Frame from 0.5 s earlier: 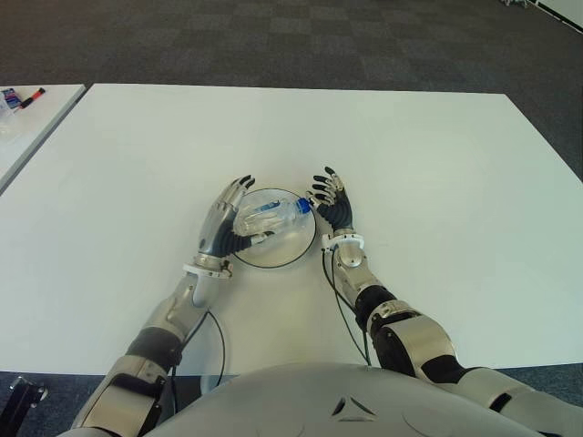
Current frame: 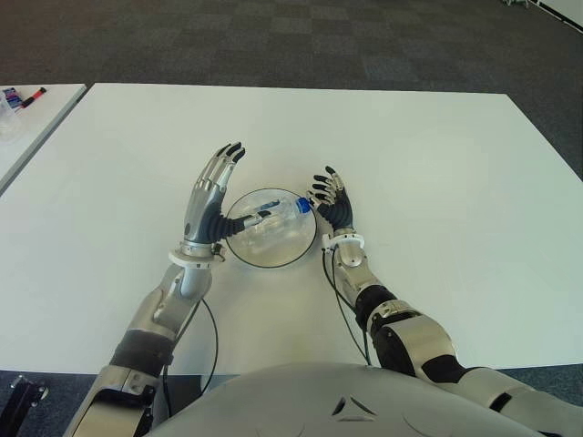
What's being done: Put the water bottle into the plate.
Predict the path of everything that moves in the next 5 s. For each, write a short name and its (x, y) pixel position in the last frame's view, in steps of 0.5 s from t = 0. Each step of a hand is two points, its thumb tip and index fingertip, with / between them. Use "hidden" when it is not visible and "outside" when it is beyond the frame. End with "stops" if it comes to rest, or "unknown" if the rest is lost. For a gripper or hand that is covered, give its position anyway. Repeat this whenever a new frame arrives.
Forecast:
left robot hand: (270, 213)/(244, 150) (259, 206)/(228, 139) (249, 199)/(212, 129) (226, 181)/(186, 131) (209, 172)/(171, 139) (203, 180)/(171, 150) (200, 184)/(171, 161) (205, 185)/(178, 162) (212, 186)/(185, 162) (217, 187)/(193, 163) (223, 191)/(200, 170)

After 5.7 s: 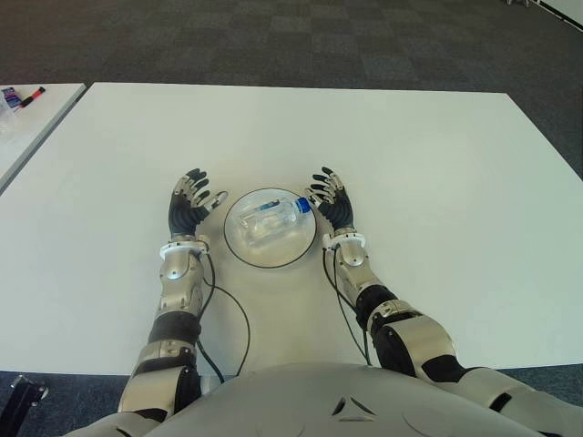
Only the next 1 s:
right robot hand: (306, 189)/(322, 168) (315, 189)/(322, 184) (320, 187)/(328, 188)

